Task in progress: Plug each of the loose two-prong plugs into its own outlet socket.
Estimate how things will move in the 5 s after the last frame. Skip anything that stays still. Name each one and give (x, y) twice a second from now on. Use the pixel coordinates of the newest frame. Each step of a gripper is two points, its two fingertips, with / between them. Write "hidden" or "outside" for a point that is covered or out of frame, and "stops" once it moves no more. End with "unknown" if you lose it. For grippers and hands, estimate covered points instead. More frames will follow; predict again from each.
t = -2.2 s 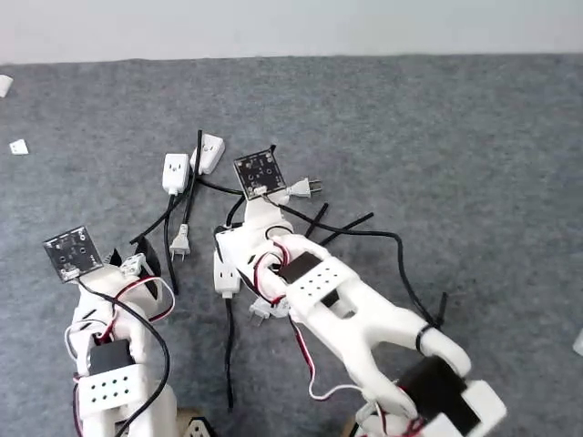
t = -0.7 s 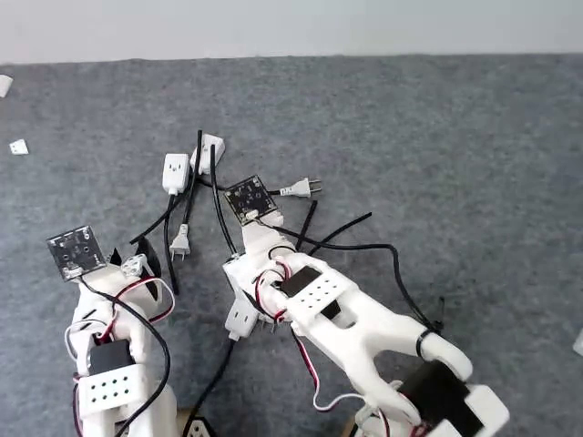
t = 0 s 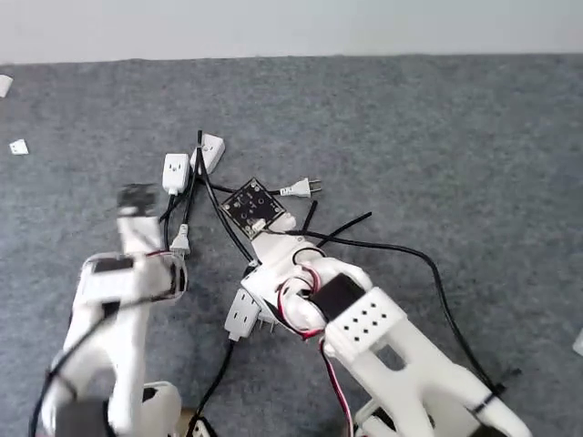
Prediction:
white outlet socket: (243, 314) (243, 314) (243, 314) (242, 313) (237, 302) (243, 271) (242, 260) (241, 261) (231, 261) stops
white two-prong plug: (263, 280) (283, 275) (326, 257) (327, 257) (327, 257) (327, 257) (327, 257) (327, 257) (312, 273) (296, 293) (291, 296)
white two-prong plug: (271, 310) (271, 310) (271, 310) (270, 308) (269, 289) (269, 250) (269, 247) (272, 254) (272, 256) hidden hidden
left gripper: (141, 266)/(167, 264) (164, 302)/(184, 320) (210, 303)/(233, 321) (227, 312)/(254, 331) (224, 295)/(255, 303) (228, 266)/(260, 268) (226, 254)/(259, 256) (220, 256)/(253, 260) (192, 264)/(217, 268) (194, 272)/(214, 283) (208, 286)/(222, 298)
right gripper: (248, 275)/(265, 264) (267, 265)/(285, 256) (313, 254)/(331, 247) (315, 253)/(333, 246) (315, 253)/(333, 246) (315, 253)/(333, 246) (315, 253)/(333, 246) (315, 253)/(333, 246) (295, 268)/(314, 258) (277, 290)/(294, 278) (271, 292)/(288, 280)

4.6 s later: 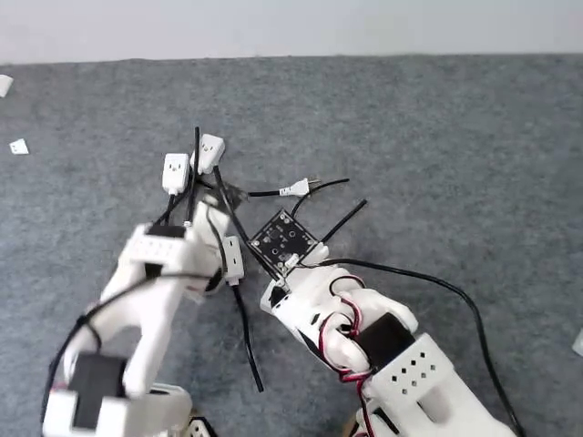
white outlet socket: (229, 260) (229, 260) (229, 260) (229, 260) (228, 259) (228, 259) (228, 261) (237, 274) (246, 289) (252, 299) (255, 305)
white two-prong plug: (293, 297) (290, 296) (278, 282) (238, 242) (223, 233) (222, 232) (224, 233) (235, 248) (245, 263) (252, 274) (258, 279)
left gripper: (196, 273)/(215, 287) (211, 289)/(224, 300) (208, 290)/(217, 297) (158, 255)/(168, 254) (146, 248)/(154, 245) (146, 248)/(154, 245) (146, 248)/(154, 245) (146, 248)/(154, 245) (150, 265)/(160, 263) (153, 274)/(164, 273) (152, 267)/(162, 265)
right gripper: (274, 295)/(291, 282) (271, 291)/(288, 279) (260, 274)/(278, 263) (225, 231)/(244, 223) (212, 222)/(230, 214) (210, 221)/(229, 213) (213, 223)/(232, 215) (224, 237)/(242, 229) (232, 253)/(251, 246) (240, 269)/(259, 260) (248, 284)/(267, 273)

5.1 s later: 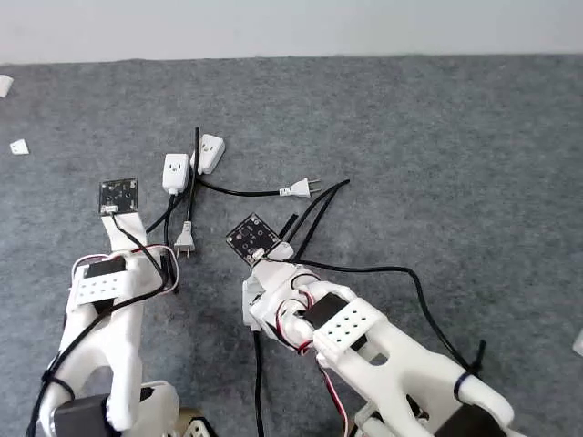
white two-prong plug: (260, 280) (259, 277) (251, 281) (243, 281) (238, 280) (327, 260) (394, 246) hidden hidden hidden hidden
right gripper: (250, 287)/(269, 276) (248, 293)/(268, 285) (242, 294)/(262, 286) (236, 295)/(256, 287) (235, 297)/(255, 289) (313, 283)/(333, 276) (412, 292)/(430, 290) (511, 345)/(526, 349) (552, 373)/(565, 380) (557, 383)/(571, 391) (562, 382)/(576, 390)

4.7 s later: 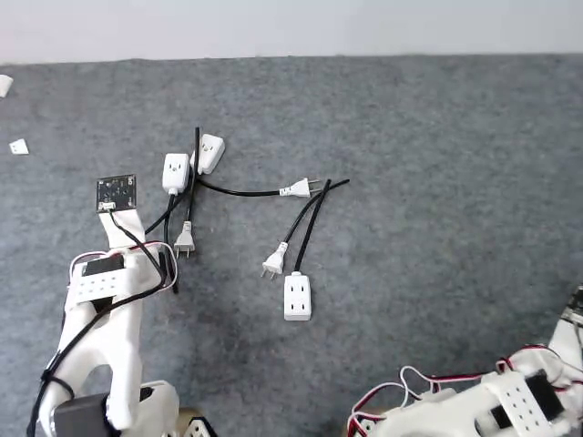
white outlet socket: (297, 296) (297, 296) (297, 296) (297, 296) (297, 296) (297, 296) (297, 296) (289, 297) (261, 297) (234, 297) (218, 297)
left gripper: (150, 262)/(161, 260) (151, 263)/(162, 261) (151, 263)/(163, 261) (151, 264)/(176, 263) (175, 275)/(217, 274) (234, 281)/(266, 280) (279, 286)/(320, 287) (276, 285)/(306, 288) (248, 285)/(279, 285) (220, 284)/(251, 283) (197, 284)/(233, 279)
right gripper: (560, 387)/(574, 394) (564, 379)/(577, 388) (567, 372)/(581, 381) (571, 339)/(581, 353) (521, 307)/(538, 319) (460, 300)/(475, 303) (460, 300)/(475, 303) (460, 299)/(475, 302) (458, 299)/(472, 302) (455, 299)/(470, 302) (449, 287)/(464, 290)

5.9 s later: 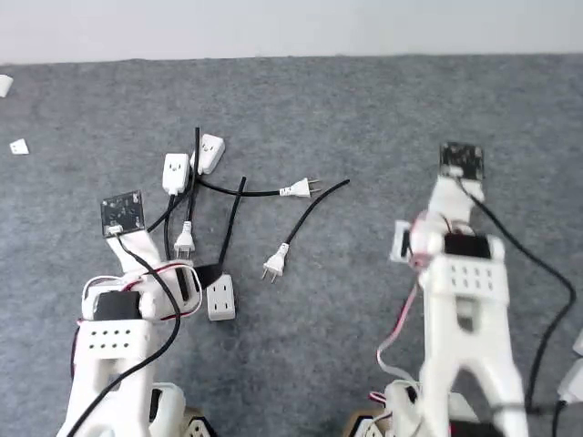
white two-prong plug: (276, 262) (276, 262) (276, 262) (276, 262) (276, 262) (275, 264) (268, 259) (290, 285) (357, 296) (376, 298) (377, 299)
left gripper: (168, 282)/(221, 269) (164, 281)/(214, 266) (160, 280)/(208, 264) stops
right gripper: (426, 232)/(447, 235) (346, 232)/(371, 231) (281, 234)/(309, 231) (280, 237)/(309, 235) (282, 240)/(305, 238) (283, 242)/(295, 241) (268, 236)/(277, 234) (281, 265)/(290, 261) (349, 272)/(358, 269) (369, 271)/(379, 268) (369, 276)/(387, 271)

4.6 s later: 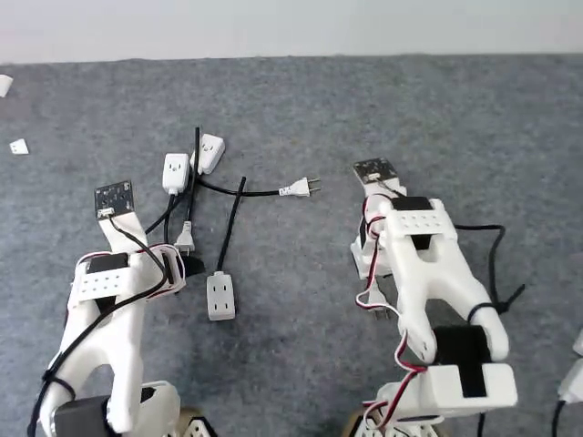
white two-prong plug: (377, 299) (377, 299) (377, 299) (376, 299) (376, 300) (376, 300) (376, 300) (377, 300) (377, 299) (367, 297) (319, 305)
left gripper: (158, 278)/(204, 266) (158, 278)/(204, 266) (158, 278)/(204, 266) (158, 278)/(204, 266) (158, 278)/(204, 266) (158, 278)/(204, 266) (158, 278)/(204, 266) (158, 278)/(204, 266) (158, 278)/(204, 266) (161, 279)/(208, 270) (177, 283)/(227, 290)
right gripper: (370, 270)/(381, 268) (369, 277)/(387, 272) (368, 280)/(388, 274) (367, 281)/(387, 275) (367, 283)/(387, 277) (366, 284)/(386, 278) (365, 286)/(383, 279) (367, 287)/(382, 280) (367, 284)/(381, 278) (354, 281)/(368, 274) (302, 297)/(315, 286)

